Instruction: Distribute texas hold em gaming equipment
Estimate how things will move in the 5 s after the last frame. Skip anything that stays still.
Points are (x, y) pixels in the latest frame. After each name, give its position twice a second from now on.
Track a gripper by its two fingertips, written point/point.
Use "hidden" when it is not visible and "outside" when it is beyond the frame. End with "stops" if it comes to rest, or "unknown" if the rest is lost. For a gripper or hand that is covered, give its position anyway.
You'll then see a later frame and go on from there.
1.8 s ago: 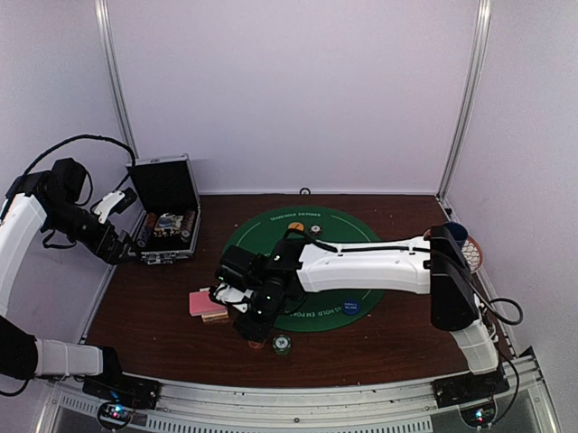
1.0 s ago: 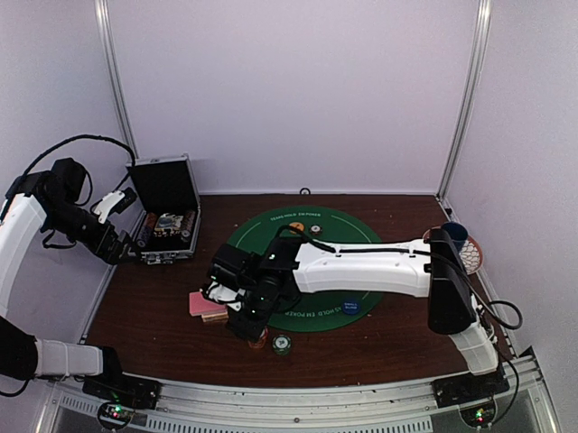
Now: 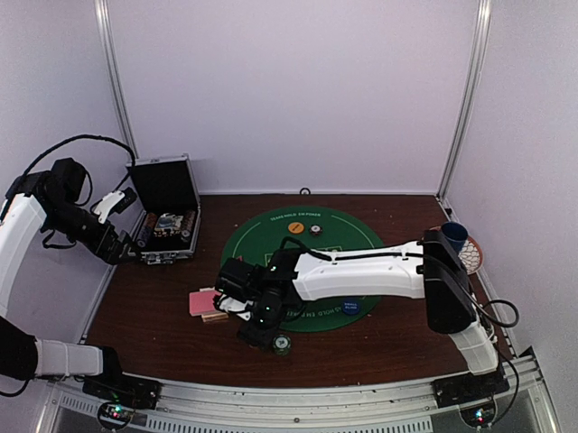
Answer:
robot's right gripper: (252, 343)/(264, 322) (251, 339)/(262, 318) (250, 339)/(263, 318) (251, 339)/(262, 319) (252, 339)/(263, 320) (254, 339)/(263, 323) (253, 328)/(261, 314) (288, 251)/(299, 241) (328, 229)/(339, 224) (332, 230)/(343, 227) (327, 230)/(344, 225)

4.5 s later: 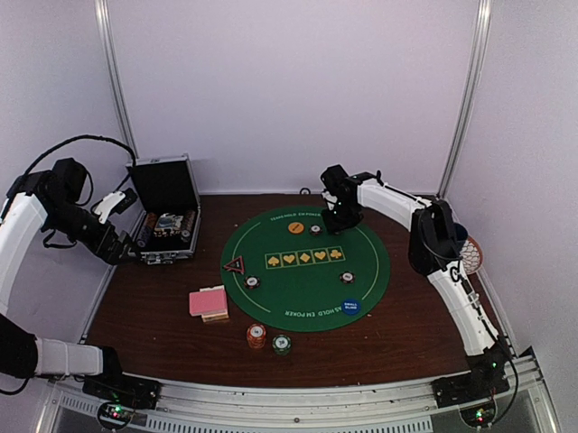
robot's right gripper: (331, 230)/(343, 227) (327, 229)/(344, 225) (272, 242)/(294, 226) (252, 335)/(269, 307) (252, 346)/(265, 321) (250, 344)/(262, 323) (251, 343)/(260, 326) (251, 341)/(258, 328) (247, 307)/(256, 295) (262, 274)/(273, 266) (262, 269)/(273, 262)

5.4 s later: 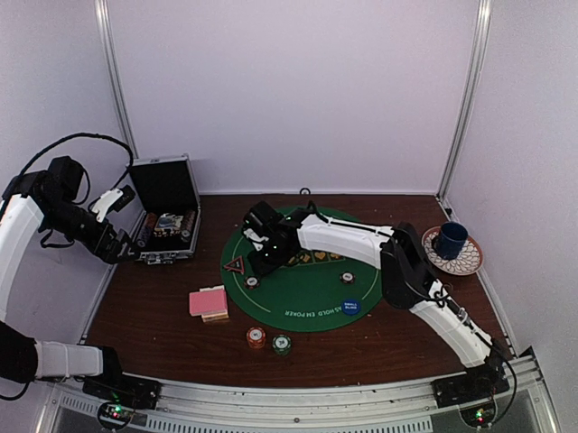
robot's right gripper: (256, 271)/(270, 263) (252, 261)/(270, 250) (248, 341)/(264, 315) (250, 348)/(265, 322) (247, 344)/(258, 323) (249, 343)/(258, 327) (250, 342)/(257, 328) (251, 340)/(259, 327) (270, 304)/(280, 291) (323, 316)/(334, 306) (321, 316)/(333, 304)

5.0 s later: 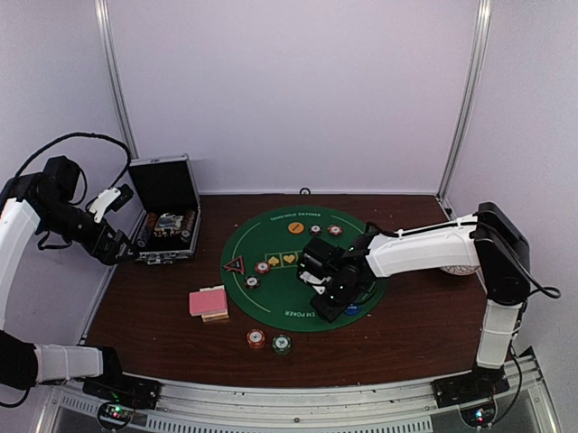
robot's right gripper: (321, 316)/(333, 304) (293, 301)/(312, 284) (243, 333)/(261, 309) (249, 343)/(264, 322) (251, 344)/(261, 329) (252, 343)/(260, 330) (249, 335)/(258, 322) (249, 336)/(257, 323) (251, 345)/(259, 332) (246, 343)/(258, 324) (267, 343)/(280, 322)

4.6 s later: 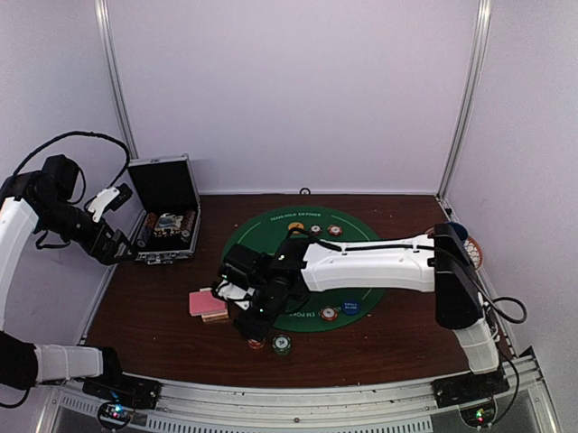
robot's right gripper: (245, 336)/(258, 316) (275, 350)/(288, 329) (276, 348)/(286, 331) (274, 351)/(285, 334) (275, 352)/(284, 337) (274, 353)/(284, 336) (275, 350)/(282, 337) (275, 351)/(285, 333) (276, 349)/(285, 334) (276, 347)/(281, 336) (275, 349)/(281, 338)

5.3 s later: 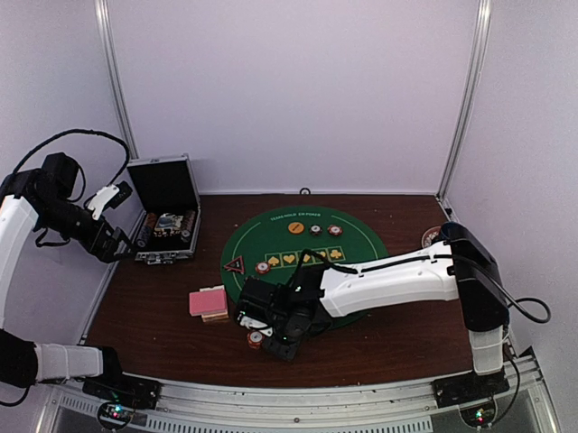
robot's right gripper: (275, 351)/(282, 338) (274, 349)/(288, 320) (270, 346)/(286, 319) (273, 350)/(285, 329) (275, 351)/(285, 333) (275, 350)/(283, 335) (276, 347)/(284, 334) (274, 307)/(284, 294) (304, 245)/(315, 237) (303, 240)/(314, 234) (299, 244)/(315, 235)

